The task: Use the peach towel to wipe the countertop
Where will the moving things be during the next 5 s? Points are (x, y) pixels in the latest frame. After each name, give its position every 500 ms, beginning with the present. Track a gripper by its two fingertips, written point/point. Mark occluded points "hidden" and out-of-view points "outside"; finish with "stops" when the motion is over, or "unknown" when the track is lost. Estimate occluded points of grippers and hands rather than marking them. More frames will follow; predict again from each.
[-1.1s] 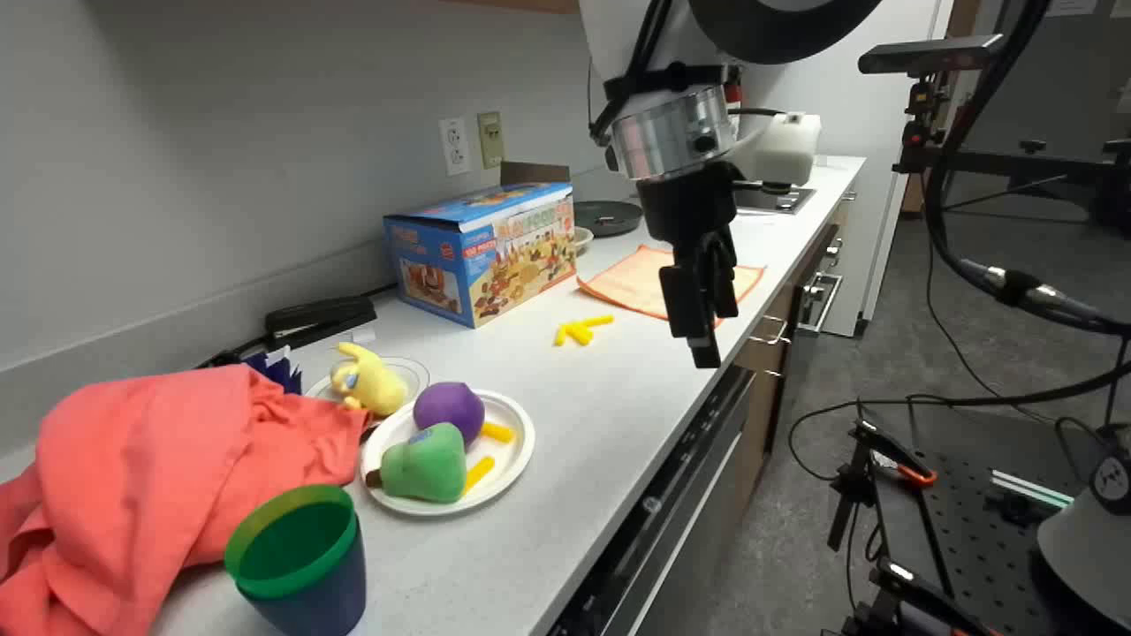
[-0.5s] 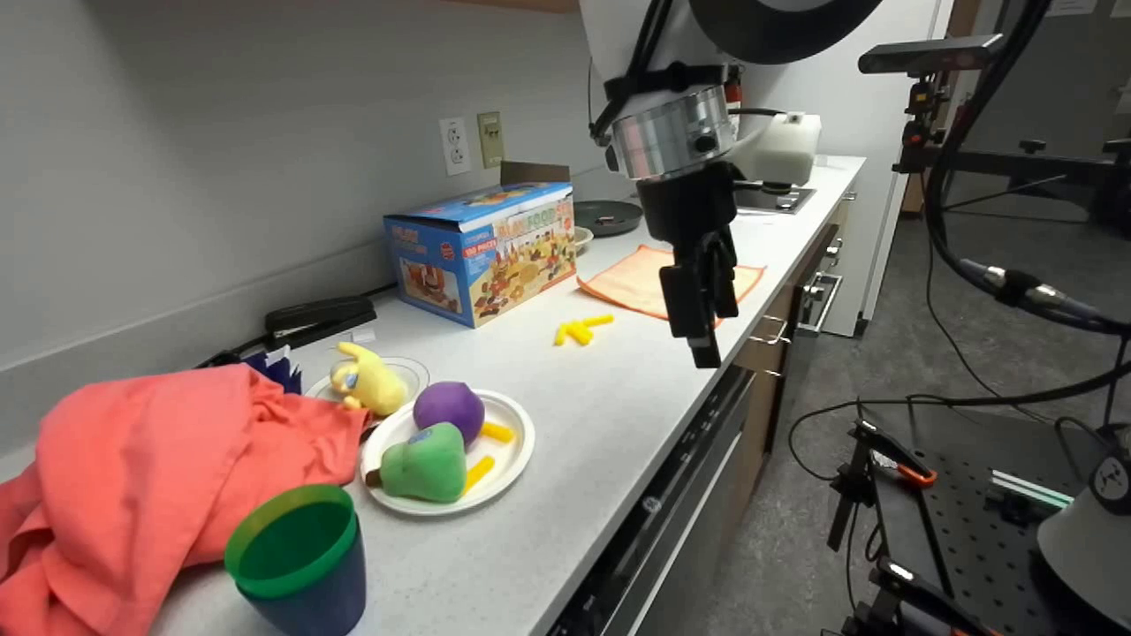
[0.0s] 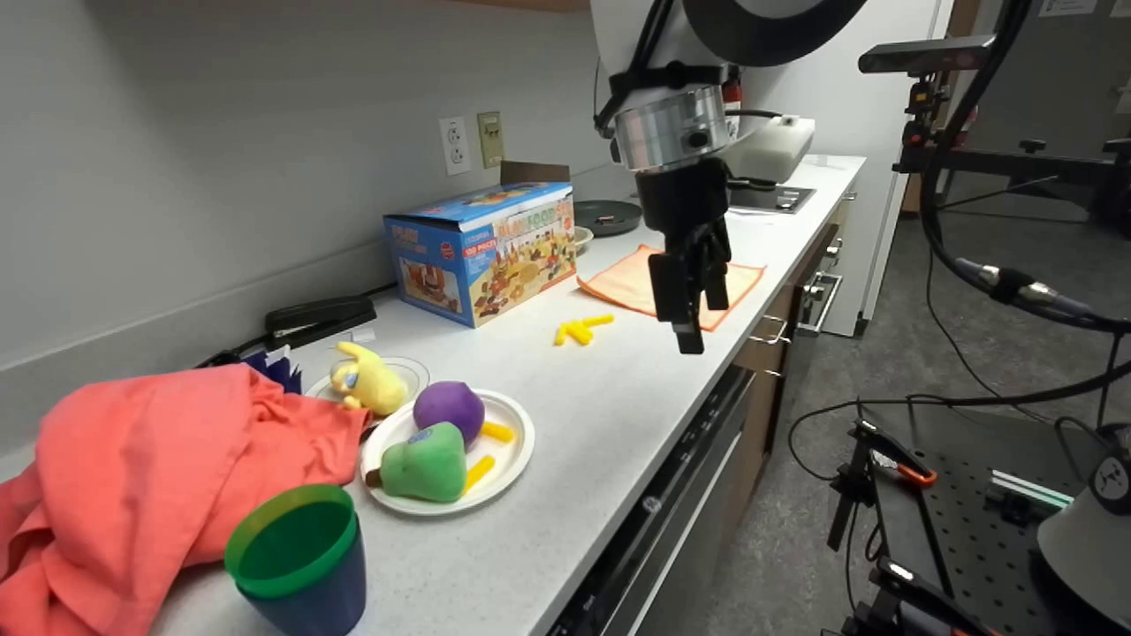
peach towel: (673, 286) (673, 286) (673, 286) (673, 286) (673, 286) (673, 287) (673, 288) (660, 288) (615, 301) (598, 312) (621, 302)
gripper: (717, 308)/(693, 349) (705, 272)/(663, 293) (701, 271)/(654, 286) (695, 271)/(645, 284) (671, 266)/(620, 269) (674, 268)/(626, 268) (674, 283)/(629, 284) (655, 284)/(635, 284) (596, 282)/(594, 282) (572, 277)/(570, 277) (612, 274)/(610, 274)

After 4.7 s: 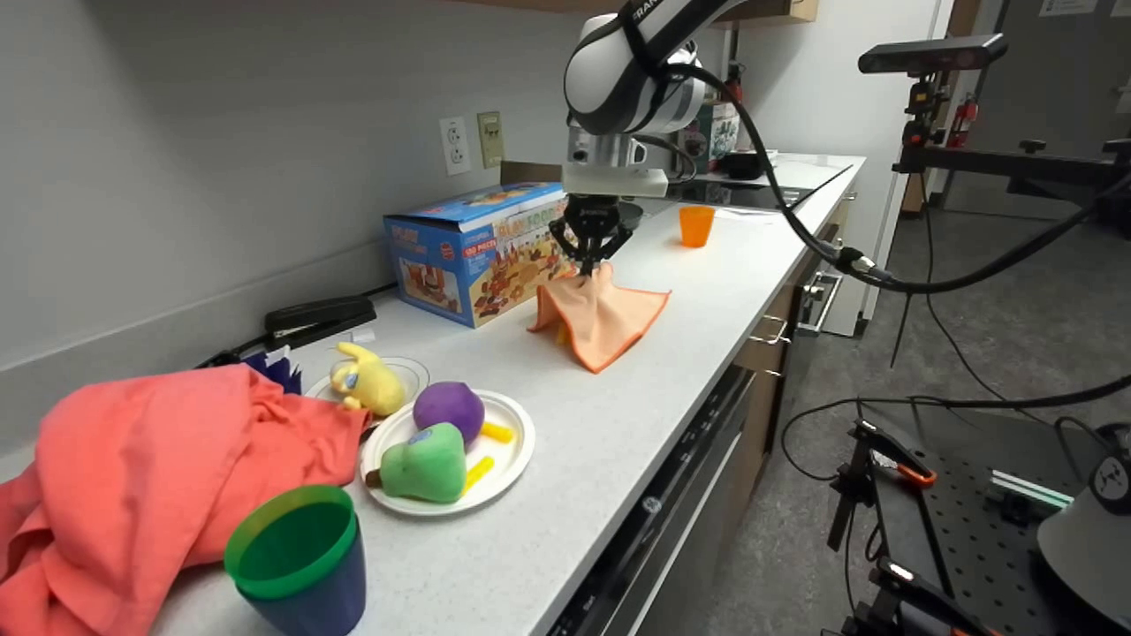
peach towel: (601, 314) (631, 296) (635, 300) (618, 317) (587, 343) (555, 370) (560, 360) (612, 318) (662, 293) (667, 291) (658, 294)
yellow toy fry: hidden (588, 329) (588, 329) hidden hidden hidden hidden (518, 408) stops
yellow toy fry: hidden (578, 334) (578, 334) hidden hidden hidden hidden (507, 403) stops
yellow toy fry: (560, 334) (560, 334) (560, 334) (546, 344) (523, 360) (511, 369) hidden (484, 394) stops
gripper: (586, 281)/(584, 281) (618, 271)/(616, 271) (626, 294)/(624, 294) (608, 303)/(607, 303) (572, 328)/(571, 329) (526, 364)/(524, 365) (532, 361)/(530, 362) (597, 312)/(595, 313) (645, 286)/(644, 286) (651, 286)/(650, 286) (633, 296)/(632, 296)

